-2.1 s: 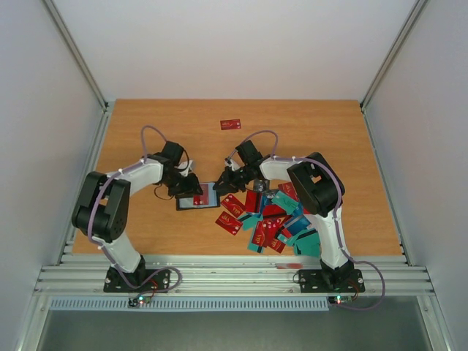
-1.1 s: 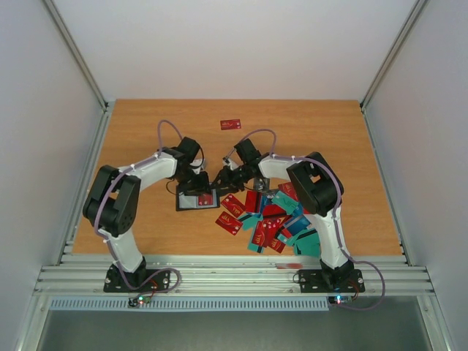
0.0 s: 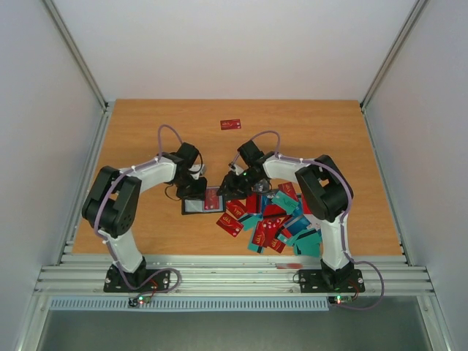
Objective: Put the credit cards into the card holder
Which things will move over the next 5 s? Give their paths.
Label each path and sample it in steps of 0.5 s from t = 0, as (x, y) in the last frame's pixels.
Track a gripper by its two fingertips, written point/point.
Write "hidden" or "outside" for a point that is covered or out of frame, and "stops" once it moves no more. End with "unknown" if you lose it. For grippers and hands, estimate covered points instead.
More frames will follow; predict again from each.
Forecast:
red credit card: (211, 199) (212, 199) (212, 199) (212, 199) (212, 199) (205, 199) (197, 200) (194, 200) hidden hidden (194, 200)
robot's left gripper: (205, 199)/(205, 199) (206, 200)/(206, 200) (207, 200)/(207, 200) (207, 200)/(207, 200) (207, 199)/(207, 199) (201, 189)/(202, 189) (182, 188)/(183, 187) (172, 191)/(177, 190) (191, 218)/(196, 218) (237, 230)/(241, 231) (259, 219)/(264, 220)
robot's right gripper: (217, 197)/(224, 198) (216, 197)/(221, 198) (215, 198)/(221, 199) (214, 199)/(219, 200) (210, 200)/(215, 200) (207, 200)/(212, 200) (191, 199)/(197, 198) (179, 186)/(187, 185) (238, 208)/(247, 205) (263, 238)/(275, 236) (262, 242)/(272, 244)

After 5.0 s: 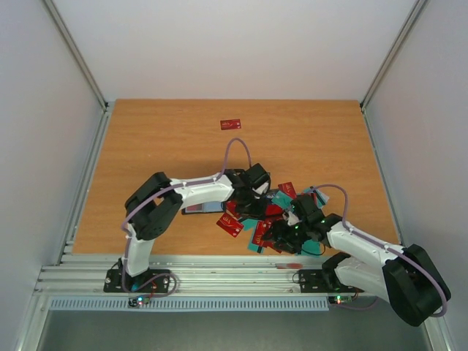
red VIP credit card: (260, 233) (260, 233) (260, 233) (260, 233) (260, 233) (260, 233) (261, 232) (261, 231) (262, 227) (260, 212) (253, 184)
red credit card: (270, 231) (270, 231) (270, 231) (270, 231) (270, 231) (270, 231) (269, 230) (268, 228) (268, 224) (267, 207) (262, 180)
robot's left gripper: (260, 219)/(265, 220) (261, 220)/(264, 220) (260, 221)/(263, 222) (260, 222)/(263, 223) (260, 223)/(263, 223) (260, 223)/(263, 224) (263, 224)/(266, 224) (265, 224)/(267, 224) (254, 216)/(260, 217) (227, 211)/(235, 212) (224, 196)/(232, 195)
robot's right gripper: (262, 242)/(272, 244) (265, 242)/(275, 244) (266, 241)/(277, 244) (266, 241)/(277, 244) (263, 239)/(274, 241) (260, 238)/(269, 241) (259, 240)/(265, 243) (262, 243)/(262, 243) (263, 237)/(263, 237) (261, 222)/(261, 222) (256, 192)/(256, 192)

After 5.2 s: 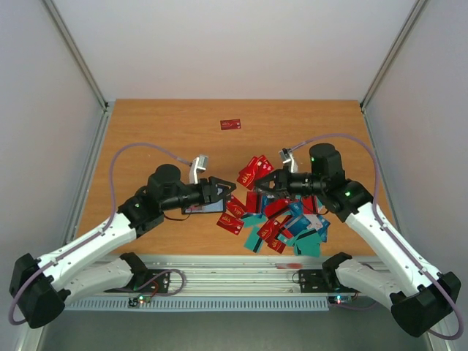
red VIP credit card: (251, 173) (250, 170) (249, 168) (251, 176) (257, 188) (262, 174) (260, 165) (258, 170) (257, 175) (252, 179) (247, 182)
red credit card: (260, 170) (259, 167) (257, 165) (258, 184) (257, 218) stops
robot's left gripper: (229, 188)/(235, 186) (237, 179)/(240, 177) (239, 176)/(240, 176) (242, 177)/(242, 177) (250, 194)/(250, 194) (254, 176)/(254, 176) (251, 169)/(251, 169) (236, 172)/(239, 169) (234, 180)/(236, 179) (241, 179)/(242, 178) (242, 182)/(242, 181)
robot's right gripper: (255, 185)/(255, 185) (253, 182)/(253, 182) (252, 181)/(252, 181) (251, 183)/(255, 184) (266, 201)/(277, 204) (262, 178)/(268, 181) (260, 154)/(260, 154) (254, 155)/(254, 155) (253, 168)/(253, 168) (246, 175)/(246, 175) (242, 174)/(242, 174)

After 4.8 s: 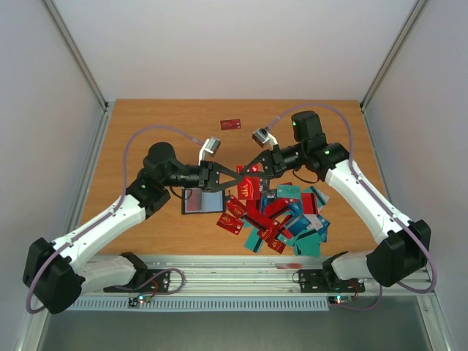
red VIP credit card: (248, 182) (245, 181) (215, 180) (195, 187) (195, 191) (197, 191) (197, 192) (197, 192) (196, 192) (198, 196) (200, 199)
robot's left gripper: (242, 180)/(242, 179) (240, 185)/(240, 185) (216, 180)/(216, 180) (192, 189)/(192, 189) (193, 193)/(193, 193) (194, 192)/(194, 192) (195, 193)/(195, 193) (195, 195)/(195, 195) (195, 193)/(195, 193) (198, 198)/(198, 198) (198, 201)/(198, 201)
robot's right gripper: (242, 175)/(242, 175) (241, 174)/(241, 174) (238, 178)/(240, 176) (219, 197)/(225, 197) (211, 196)/(218, 197) (214, 195)/(220, 196) (216, 199)/(222, 200) stops

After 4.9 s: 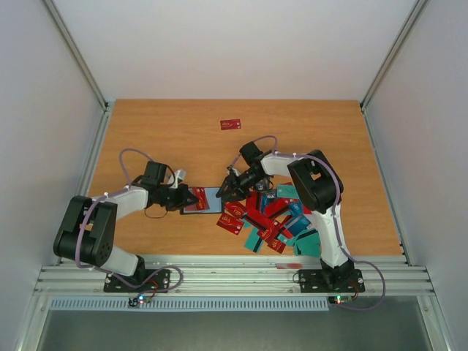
red VIP credit card: (200, 199) (200, 200) (201, 201) (204, 202) (208, 201) (209, 200) (209, 200) (209, 200) (212, 200) stops
robot's left gripper: (198, 201)/(198, 201) (198, 202)/(198, 202) (198, 203)/(198, 203) (201, 203)/(201, 203) (204, 203)/(204, 203) (203, 205)/(208, 201) (200, 206)/(208, 202) (205, 205)/(214, 202) (202, 204)/(209, 202) (207, 203)/(207, 203) (209, 205)/(209, 205)

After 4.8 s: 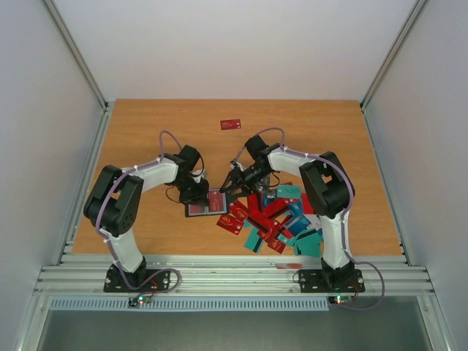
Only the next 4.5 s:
robot's right gripper: (221, 194)/(225, 196) (218, 196)/(223, 198) (219, 199)/(224, 200) (218, 201)/(223, 202) (216, 203)/(222, 203) (217, 203)/(223, 203) (219, 204)/(225, 203) (218, 205)/(224, 204) (216, 205)/(222, 204) (213, 205)/(219, 204)

